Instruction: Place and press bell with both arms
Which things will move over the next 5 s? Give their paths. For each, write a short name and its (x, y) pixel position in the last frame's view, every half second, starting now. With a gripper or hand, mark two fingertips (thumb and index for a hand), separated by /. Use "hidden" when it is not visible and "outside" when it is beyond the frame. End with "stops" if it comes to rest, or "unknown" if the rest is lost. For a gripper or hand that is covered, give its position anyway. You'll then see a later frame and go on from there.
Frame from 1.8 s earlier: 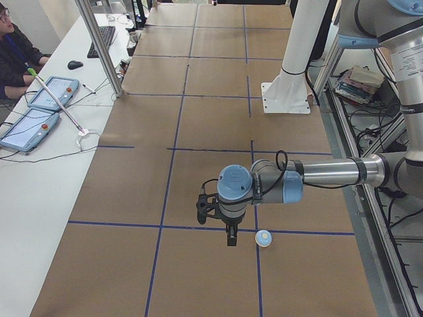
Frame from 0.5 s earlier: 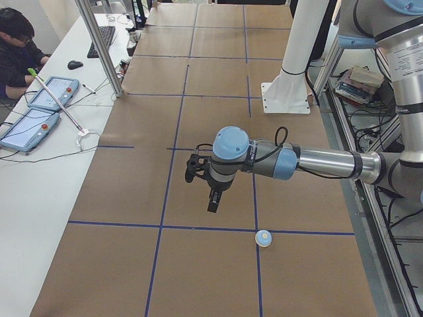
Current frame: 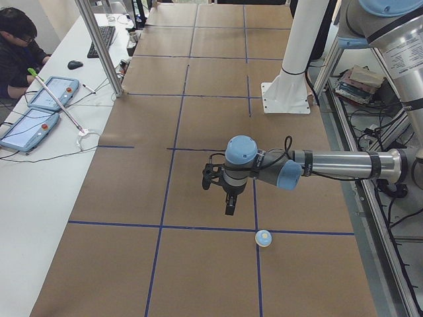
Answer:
small blue bell: (263, 238) (263, 238) (263, 238) (263, 238) (263, 238) (263, 238) (263, 238) (257, 230) (252, 222) (228, 205) (200, 176)
robot's left gripper: (228, 212)/(231, 191) (244, 230)/(246, 209) (254, 242)/(258, 221) (261, 245)/(265, 225) (261, 246)/(266, 227) (259, 247)/(264, 228) (260, 248)/(266, 229) (262, 248)/(267, 231) (255, 235)/(260, 221) (229, 216)/(234, 203) (192, 185)/(197, 172)

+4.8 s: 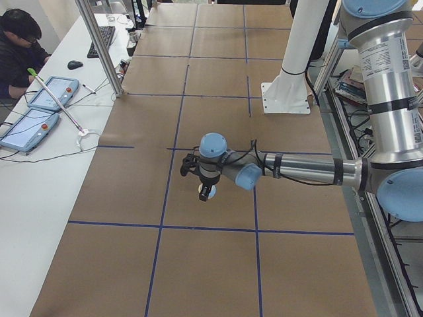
small blue bell: (207, 191) (187, 147) (182, 121) (186, 103) (189, 92) (190, 93) stops
robot's left gripper: (205, 199)/(210, 186) (177, 154)/(182, 143) (183, 118)/(184, 109) (186, 102)/(186, 95) (191, 99)/(191, 92) (192, 98)/(192, 89) (189, 94)/(188, 84) (182, 105)/(185, 95) (169, 134)/(175, 121) (173, 186)/(179, 168) (190, 218)/(195, 195)
robot's right gripper: (212, 6)/(210, 0) (212, 6)/(210, 0) (212, 6)/(210, 1) (212, 6)/(210, 1) (212, 6)/(210, 1) (212, 6)/(210, 1) (211, 9)/(209, 3) (208, 13)/(207, 8) (204, 22)/(202, 17) (199, 45)/(199, 39) (197, 69)/(198, 62)

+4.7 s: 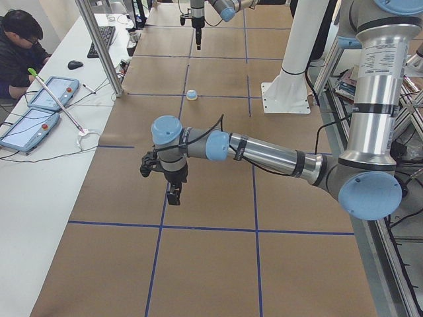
human hand on the left: (34, 77)/(32, 81) (34, 77)/(32, 81) (34, 77)/(32, 81) (33, 78)/(32, 82) (31, 81)/(30, 85) (29, 84)/(28, 88) stops
human hand on the right: (48, 58)/(45, 63) (48, 58)/(45, 63) (48, 58)/(45, 63) (48, 58)/(46, 63) (46, 58)/(48, 60) (45, 58)/(50, 58) (11, 44)/(13, 40) (12, 43)/(14, 39) (12, 42)/(14, 38) (12, 42)/(16, 39) (12, 42)/(18, 41)
robot's left gripper: (178, 203)/(184, 182) (193, 220)/(197, 196) (196, 221)/(199, 197) (196, 221)/(200, 197) (196, 221)/(200, 197) (196, 221)/(200, 197) (197, 223)/(200, 199) (199, 229)/(201, 205) (204, 232)/(206, 208) (209, 233)/(210, 209) (211, 233)/(212, 208)
robot's right gripper: (199, 52)/(199, 46) (195, 77)/(196, 70) (188, 94)/(189, 90) (189, 93)/(189, 93) (191, 93)/(191, 93) (190, 92)/(190, 92) (183, 82)/(183, 80) (176, 61)/(179, 54) (187, 33)/(185, 26) (205, 13)/(203, 8) (216, 10)/(215, 4)

